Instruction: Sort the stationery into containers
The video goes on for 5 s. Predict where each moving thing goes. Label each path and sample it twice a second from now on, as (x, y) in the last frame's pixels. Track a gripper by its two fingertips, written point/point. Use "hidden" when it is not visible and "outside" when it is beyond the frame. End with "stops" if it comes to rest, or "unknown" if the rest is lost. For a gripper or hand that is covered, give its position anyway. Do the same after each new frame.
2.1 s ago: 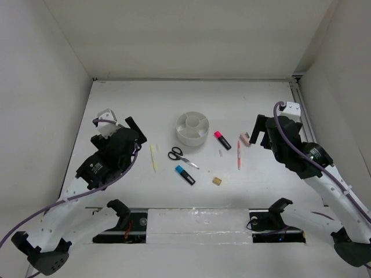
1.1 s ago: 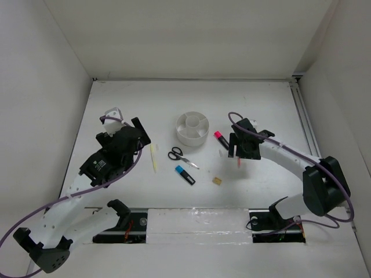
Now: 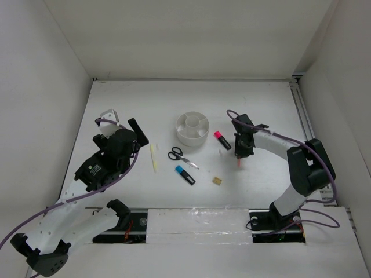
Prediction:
thin pink pen: (239, 155) (240, 147) (238, 142) (236, 145) (235, 146) (234, 146) (233, 147) (233, 147) (232, 147) (216, 150) (184, 163)
clear pen cap: (157, 147) (157, 147) (157, 147) (157, 147) hidden hidden hidden hidden hidden hidden (170, 103)
robot's left gripper: (117, 141)/(140, 131) (123, 140)/(146, 132) (147, 138)/(168, 132) (155, 132)/(165, 129) (157, 143)/(163, 141) (156, 145)/(162, 143) (156, 147)/(162, 146) (158, 145)/(160, 145) (161, 144)/(162, 144) (162, 98)/(164, 97) (170, 105)/(171, 105)
robot's right gripper: (239, 157)/(239, 157) (242, 149)/(242, 149) (238, 145)/(238, 145) (235, 148)/(236, 148) (235, 149)/(235, 149) (235, 149)/(235, 149) (234, 149)/(234, 149) (233, 150)/(233, 150) (233, 150)/(233, 150) (215, 153)/(215, 153) (184, 167)/(184, 166)

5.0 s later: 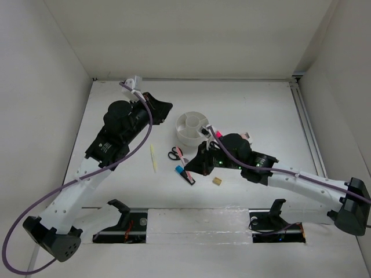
thin pink pen: (184, 164) (179, 149) (177, 143) (175, 138) (174, 136) (174, 136) (175, 135) (176, 133) (176, 130) (182, 124) (179, 120)
clear pen cap: (170, 103) (172, 107) (172, 108) (172, 108) (172, 108) (171, 107) (171, 107) (173, 108) (176, 108) (181, 103) (179, 99)
robot's left gripper: (170, 103)/(171, 103) (171, 108)/(171, 108) (172, 109)/(173, 109) (172, 108)/(173, 108) (171, 107)/(172, 107) (171, 107)/(171, 107) (172, 107)/(173, 107) (173, 107)/(174, 107) (176, 108)/(177, 108) (181, 102)/(182, 102) (180, 99)/(181, 99)
robot's right gripper: (185, 167)/(185, 167) (179, 153)/(179, 153) (176, 146)/(176, 146) (174, 142)/(174, 142) (174, 140)/(175, 140) (174, 141)/(174, 141) (175, 138)/(175, 138) (174, 135)/(174, 135) (177, 132)/(177, 132) (183, 125)/(183, 124) (179, 121)/(179, 121)

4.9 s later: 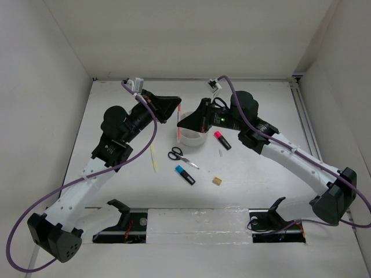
thin pink pen: (179, 120) (179, 117) (184, 109) (194, 102) (204, 94) (205, 102) (206, 110) (205, 117) (205, 123) stops
clear pen cap: (179, 100) (179, 98) (183, 91) (193, 86) (202, 81) (205, 89) (208, 97) (208, 105) (208, 113) stops
robot's left gripper: (180, 99)/(181, 99) (180, 99)/(181, 99) (171, 95)/(188, 100) (140, 106)/(162, 104) (133, 125)/(156, 124) (133, 124)/(155, 122) (133, 124)/(156, 122) (133, 124)/(156, 122) (134, 124)/(157, 122) (134, 129)/(156, 124) (130, 131)/(152, 124)
robot's right gripper: (179, 121)/(179, 121) (180, 122)/(180, 122) (179, 112)/(179, 112) (188, 104)/(188, 104) (204, 99)/(204, 99) (205, 113)/(205, 113) (205, 114)/(205, 114) (200, 124)/(204, 122) (199, 124)/(211, 119) (199, 127)/(216, 121) (200, 148)/(219, 145)

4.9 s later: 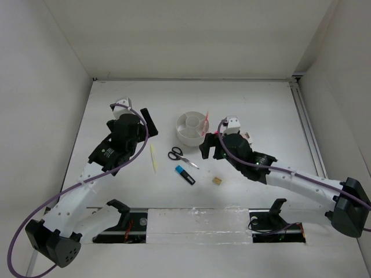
thin yellow pen: (154, 158) (154, 158) (154, 158) (154, 158) (154, 158) (154, 158) (154, 158) (155, 155) (158, 152) (160, 149) (160, 149)
robot's left gripper: (130, 131)/(153, 124) (130, 131)/(152, 124) (134, 138)/(155, 130) (142, 155)/(161, 146) (142, 160)/(161, 151) (144, 167)/(160, 160) (148, 164)/(154, 161) (153, 159)/(154, 158) (156, 152)/(157, 151) (159, 152)/(160, 152) (160, 152)/(161, 152)
robot's right gripper: (200, 146)/(219, 143) (203, 156)/(221, 154) (213, 145)/(229, 146) (212, 146)/(227, 146) (213, 151)/(225, 151) (211, 148)/(225, 147) (211, 147)/(224, 147) (213, 150)/(224, 150) (213, 154)/(222, 153) (212, 151)/(221, 150) (215, 151)/(219, 150)

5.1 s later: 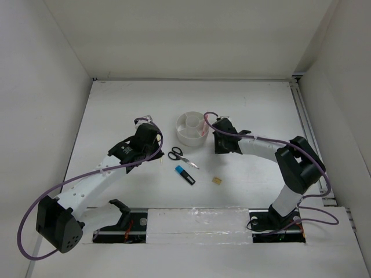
thin yellow pen: (160, 149) (160, 149) (176, 151) (186, 153) (187, 153) (186, 151) (185, 150) (185, 150) (185, 149) stops
clear pen cap: hidden hidden (212, 122) (206, 122) (197, 122) (198, 124) (197, 123) (195, 123) (194, 124) (192, 126) (189, 129)
robot's left gripper: (160, 152)/(161, 152) (160, 152)/(161, 152) (176, 153)/(177, 153) (184, 158)/(185, 159) (185, 158)/(185, 159) (184, 157)/(184, 157) (183, 156)/(184, 156) stops
robot's right gripper: (216, 151)/(218, 151) (216, 151)/(217, 151) (216, 131)/(217, 131) (205, 115)/(205, 115) (199, 116)/(199, 117) (200, 119)/(201, 119) (200, 118)/(200, 118) (197, 118)/(197, 118) (197, 119)/(197, 119) (195, 121)/(195, 121) (190, 124)/(191, 125)

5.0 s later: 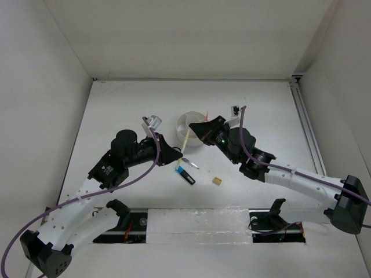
thin yellow pen: (183, 149) (182, 149) (182, 149) (182, 151) (182, 150) (181, 145) (180, 140) (184, 128) (197, 115) (206, 112) (206, 112)
clear pen cap: (188, 129) (187, 129) (186, 130) (185, 132) (185, 132) (182, 126) (181, 122) (185, 111) (198, 99) (209, 98) (209, 99)
robot's left gripper: (182, 153)/(182, 154) (181, 153)/(182, 154) (180, 154)/(181, 154) (180, 156)/(181, 156) (180, 156)/(181, 156) (180, 151)/(181, 151) (180, 148)/(180, 148) (182, 138)/(183, 138) (199, 114)/(200, 114) (207, 111)/(208, 111) (206, 114)/(207, 114)
robot's right gripper: (190, 124)/(191, 124) (188, 125)/(188, 125) (186, 127)/(186, 127) (186, 129)/(186, 129) (185, 129)/(186, 129) (179, 136)/(182, 136) (184, 132)/(191, 133) (201, 131)/(209, 131) (225, 133)/(234, 133) (229, 138)/(239, 139) (230, 139)/(241, 140)

